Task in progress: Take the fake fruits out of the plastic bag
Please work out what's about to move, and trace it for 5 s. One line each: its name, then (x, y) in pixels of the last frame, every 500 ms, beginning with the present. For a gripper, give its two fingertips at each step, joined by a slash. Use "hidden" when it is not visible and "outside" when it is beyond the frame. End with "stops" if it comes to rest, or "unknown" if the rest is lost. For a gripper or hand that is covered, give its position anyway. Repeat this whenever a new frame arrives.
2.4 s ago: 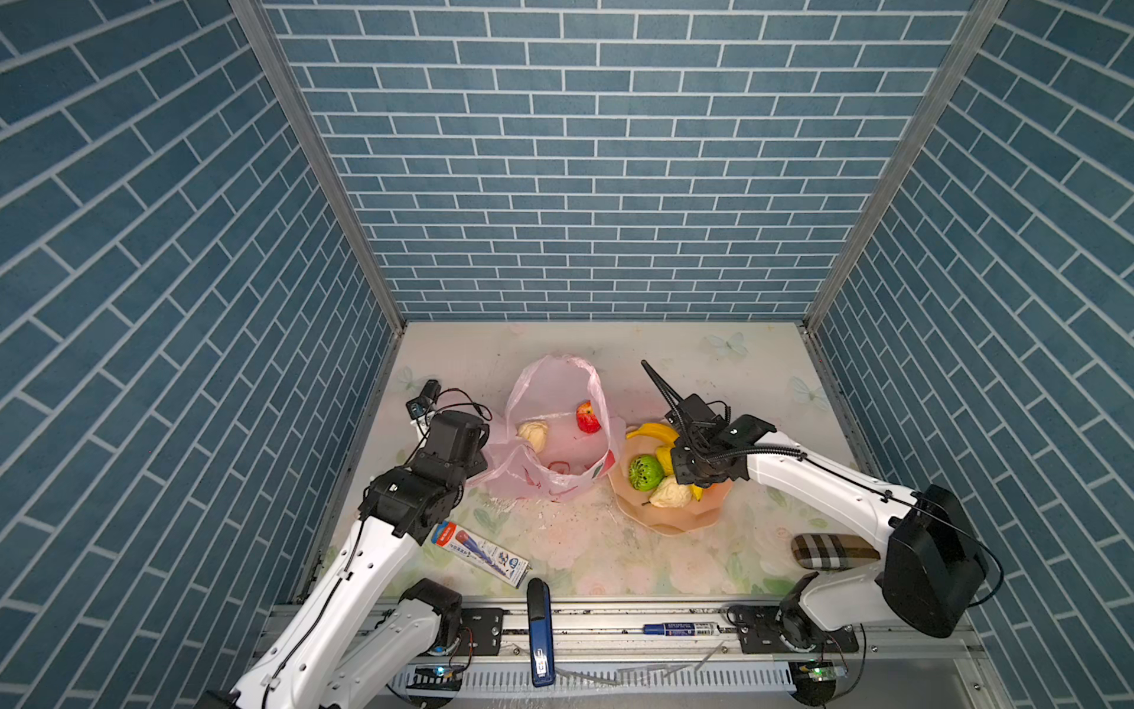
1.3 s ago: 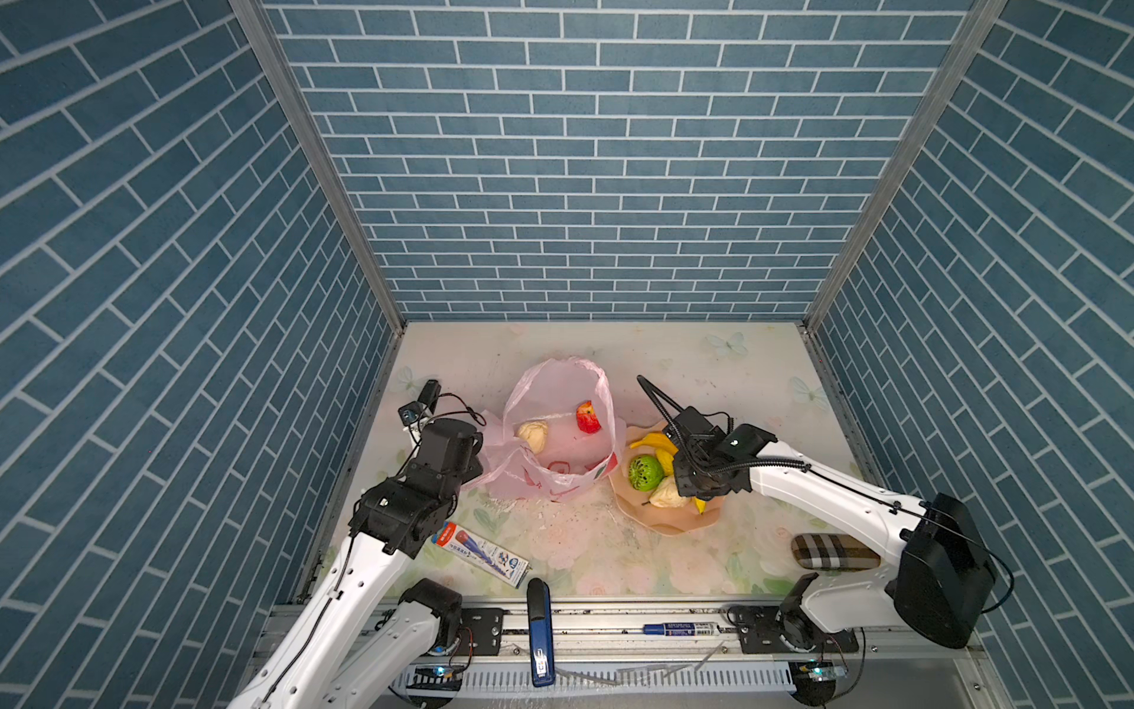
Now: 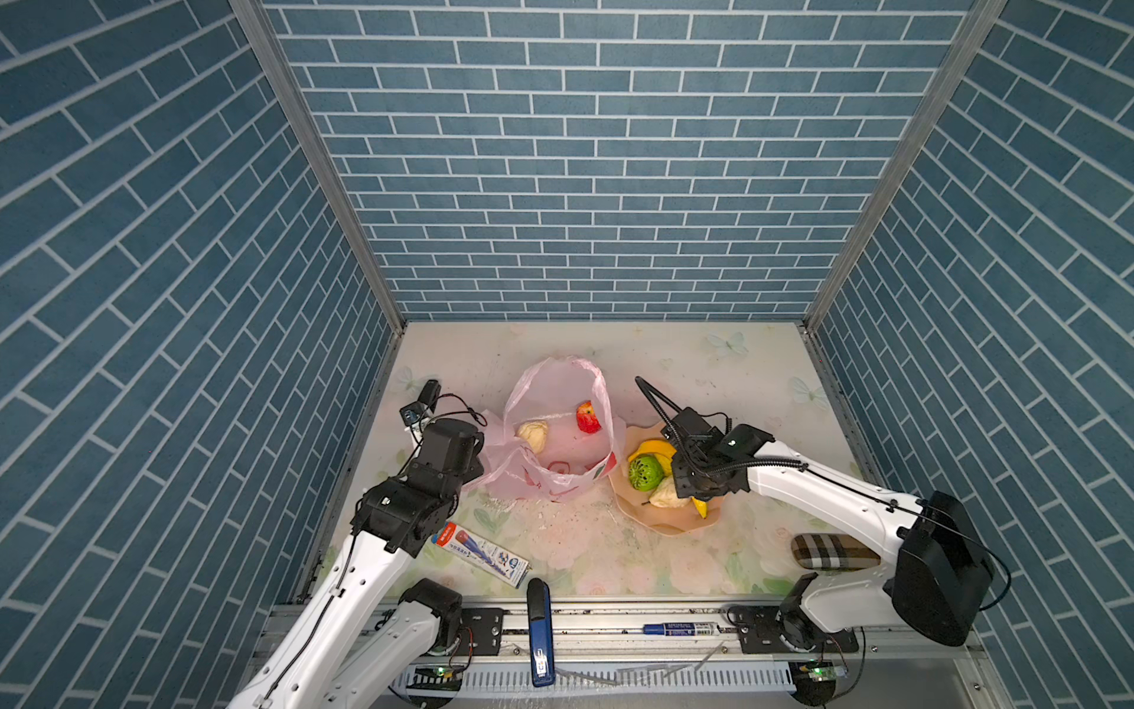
robot's left gripper: (452, 451)/(453, 450) (459, 452)/(460, 451) (475, 453)/(476, 452) (479, 452)/(481, 451) (477, 452)/(478, 451) (469, 473)/(470, 472) (466, 508)/(467, 508) (464, 523)/(465, 522) (462, 529)/(463, 529) (468, 527)/(470, 526) (473, 524)/(474, 524)
robot's right gripper: (679, 483)/(704, 479) (669, 449)/(695, 446) (634, 370)/(658, 362) (536, 374)/(551, 361) (512, 415)/(523, 404) (550, 452)/(560, 443) (572, 500)/(582, 488) (555, 474)/(573, 457) (535, 444)/(561, 431) (524, 429)/(551, 421) (515, 429)/(544, 423)

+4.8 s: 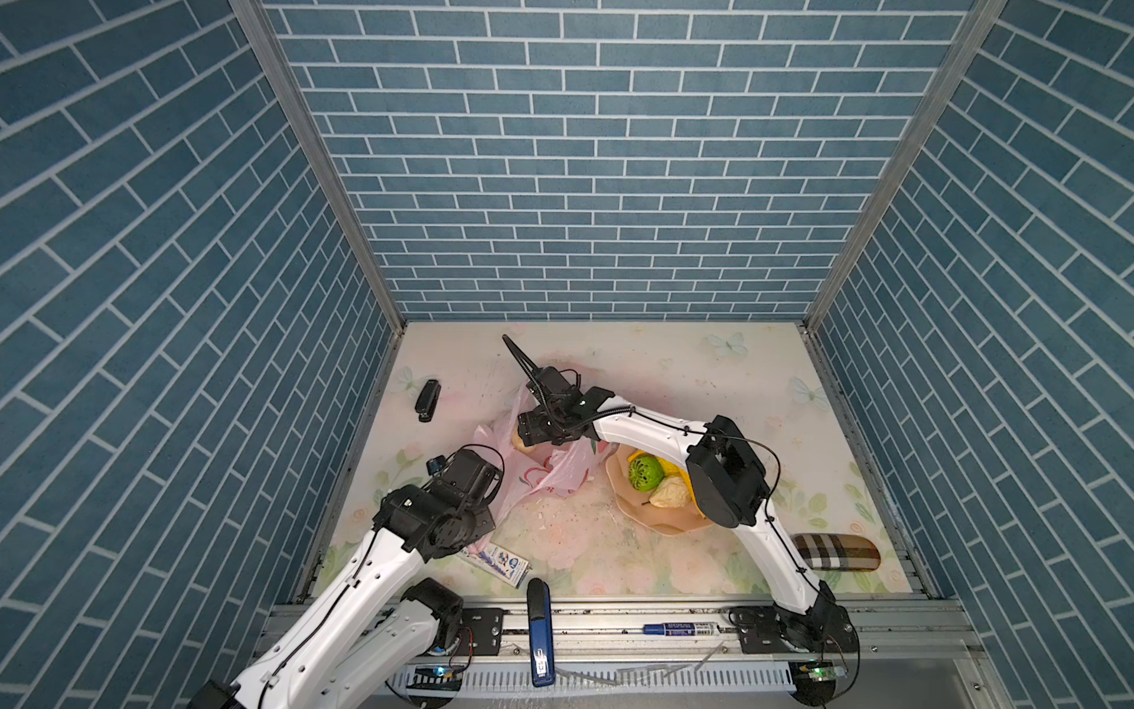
pink plastic bag: (540, 445) (539, 441) (539, 441) (539, 441) (541, 440) (546, 434) (549, 427) (550, 420) stops
cream pear: (526, 436) (523, 432) (523, 431) hidden hidden (532, 417) (537, 408) (543, 398) (563, 400) (613, 436) (626, 466)
robot's left gripper: (471, 526)/(472, 526) (475, 524)/(476, 523) (477, 515)/(478, 515) (470, 505)/(471, 505) (466, 496)/(467, 496) (469, 483)/(470, 482) (468, 472)/(469, 472) (465, 455)/(466, 454) (465, 448)/(465, 448) (459, 442)/(460, 441) (454, 440)/(454, 439)
robot's right gripper: (520, 431)/(548, 424) (510, 428)/(538, 422) (507, 429)/(535, 425) (505, 433)/(530, 429) (506, 429)/(527, 427) (518, 425)/(539, 421) (522, 413)/(542, 407) (532, 410)/(552, 401) (555, 389)/(575, 378) (612, 445)/(633, 433) (618, 462)/(639, 451)

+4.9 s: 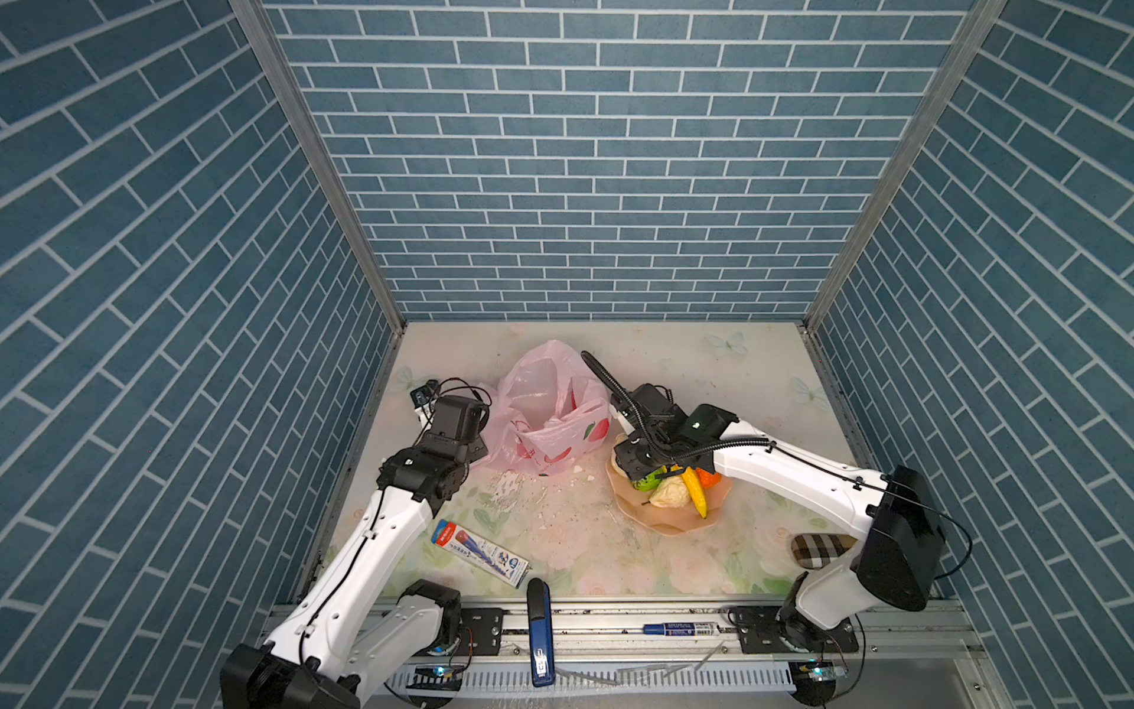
pink plastic bag: (547, 411) (547, 411) (547, 411) (547, 411) (547, 411) (546, 411) (546, 412) (547, 417) (548, 411) (550, 378) (553, 408)
red apple: (579, 402) (579, 402) (579, 402) (579, 402) (579, 402) (579, 402) (579, 402) (579, 402) (578, 395) (572, 366) (539, 408)
robot's left gripper: (454, 439)/(455, 438) (453, 441)/(454, 441) (454, 441)/(455, 441) (454, 443)/(455, 442) (455, 444)/(456, 444) (456, 444)/(457, 443) (476, 466)/(477, 466) (481, 475)/(482, 474) (484, 469)/(485, 468) (491, 449)/(492, 448) (491, 472)/(492, 471)
robot's right gripper: (620, 461)/(641, 449) (618, 467)/(639, 457) (619, 472)/(640, 463) (619, 476)/(640, 466) (617, 475)/(643, 464) (620, 470)/(647, 459) (586, 383)/(618, 372) (558, 381)/(586, 368) (572, 379)/(575, 378) (563, 332)/(563, 332) (569, 382)/(569, 381)

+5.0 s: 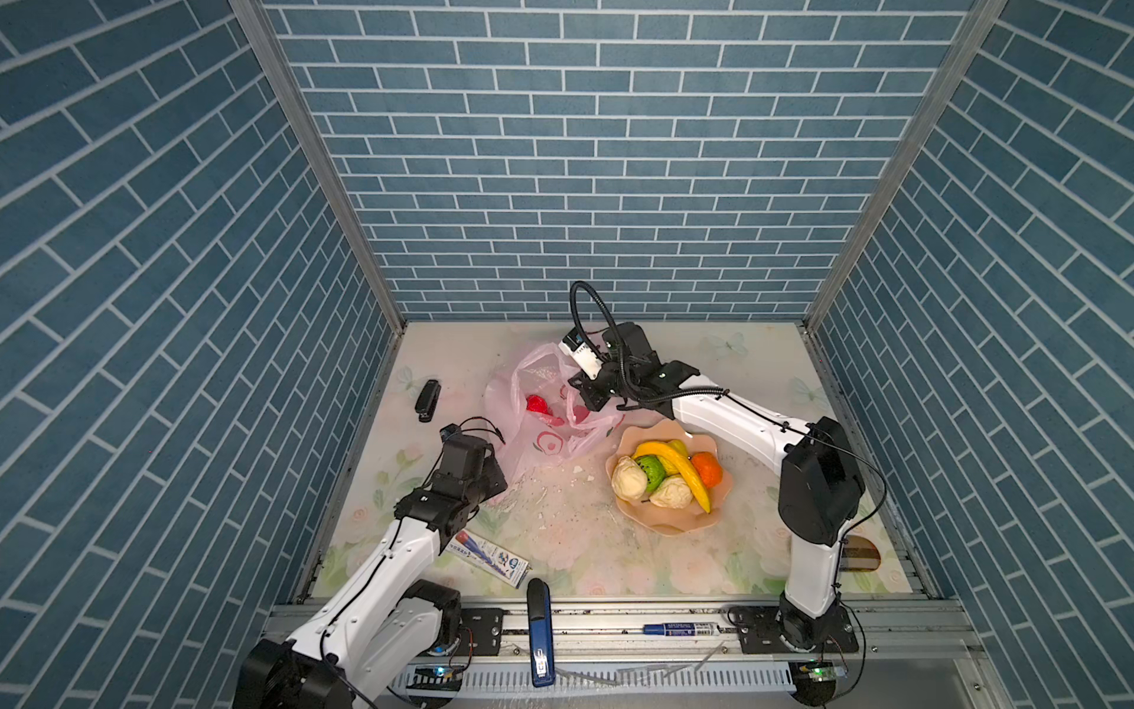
pink plastic bag: (553, 408) (553, 411) (555, 408) (549, 411) (544, 414) (539, 416) stops
robot's left gripper: (491, 472)/(492, 471) (485, 491)/(486, 491) (481, 487)/(483, 487) (484, 478)/(485, 477) (480, 495)/(481, 494) (481, 506)/(482, 505) stops
robot's right gripper: (569, 382)/(569, 382) (584, 389)/(604, 373) (618, 389)/(628, 382) (542, 420)/(546, 418) (533, 402)/(542, 398) (519, 411)/(542, 402) (511, 405)/(537, 399) (506, 404)/(533, 400) (508, 404)/(526, 401) (506, 404)/(525, 402) (497, 415)/(518, 412)

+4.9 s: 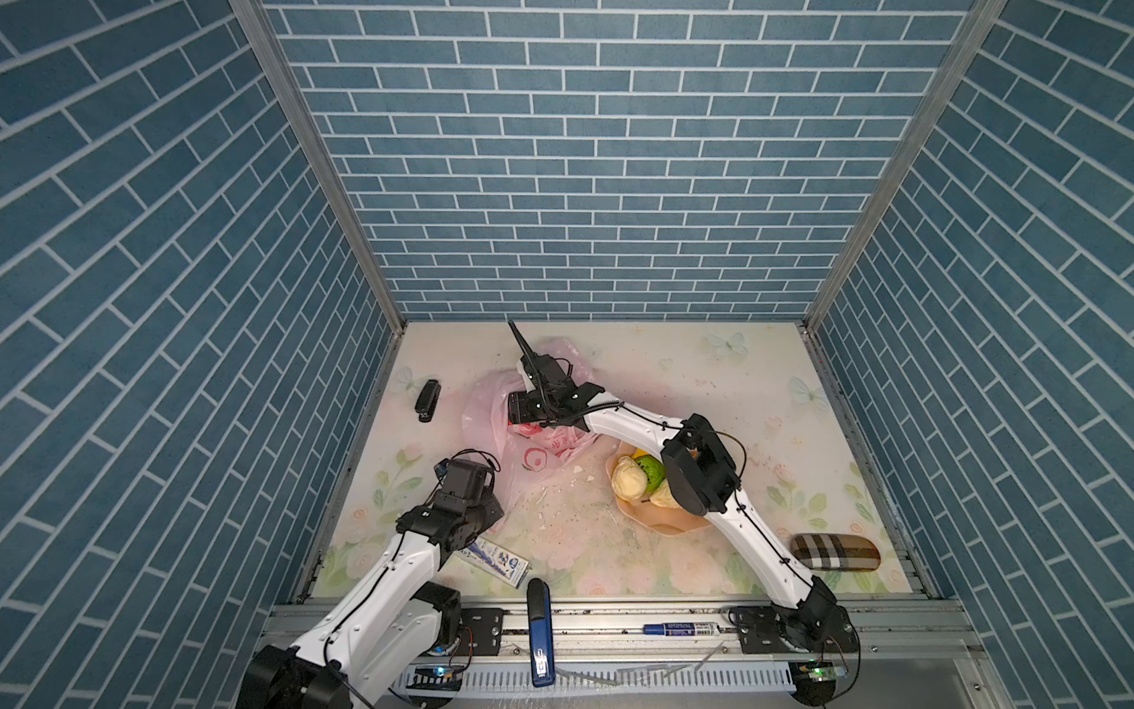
pink plastic bag: (532, 415) (530, 417) (530, 418) (533, 420) (538, 422) (541, 421) (544, 422) (548, 408) (552, 397) (561, 381) (573, 369)
red apple: (521, 418) (521, 421) (521, 422) (524, 423) (526, 419) (528, 415) (537, 414) (542, 421) (544, 422) (563, 424) (599, 433)
robot's left gripper: (488, 510)/(488, 510) (485, 510)/(486, 509) (483, 511)/(484, 511) (483, 512)/(484, 511) (482, 510)/(483, 510) (481, 508)/(481, 507) (480, 499)/(481, 499) (478, 480)/(479, 480) (475, 460)/(475, 459) (478, 432)/(478, 432) (489, 408)/(490, 408)
robot's right gripper: (501, 411)/(520, 408) (497, 420)/(519, 417) (500, 417)/(518, 416) (505, 416)/(521, 414) (512, 412)/(527, 411) (519, 399)/(533, 399) (531, 399)/(546, 397) (532, 404)/(546, 401) (535, 408)/(549, 404) (553, 409)/(568, 404) (591, 419)/(606, 414)

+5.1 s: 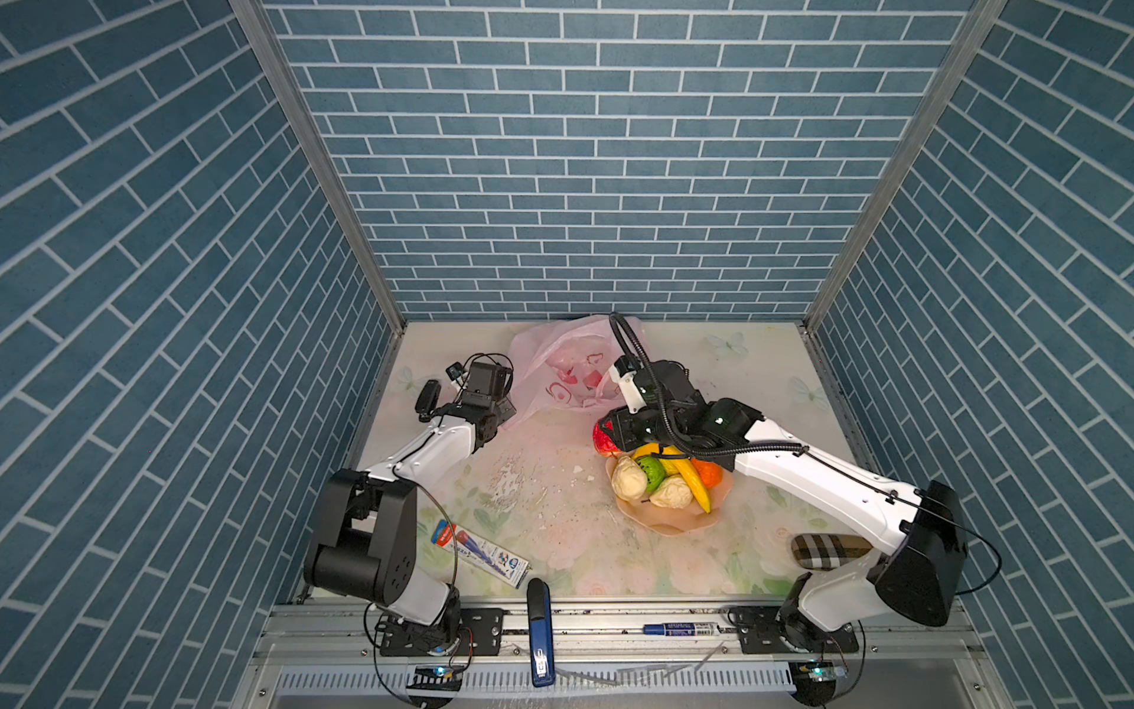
red apple: (610, 436) (649, 459) (659, 484) (665, 500) (661, 502) stops
robot's left gripper: (490, 408)/(491, 407) (493, 407)/(493, 407) (494, 412)/(495, 411) (493, 409)/(494, 409) (491, 407)/(492, 407) (490, 411)/(491, 410) (490, 411)/(491, 411) (490, 411)/(491, 411) (494, 397)/(504, 392) (479, 382)/(512, 365) (442, 411)/(487, 389)
robot's right gripper: (601, 424)/(617, 418) (642, 446)/(658, 441) (655, 476)/(671, 472) (658, 488)/(674, 484) (656, 487)/(672, 483) (655, 488)/(671, 484) (653, 488)/(674, 484) (652, 489)/(676, 484) (670, 466)/(698, 463) (690, 445)/(724, 446) (718, 435)/(758, 440)

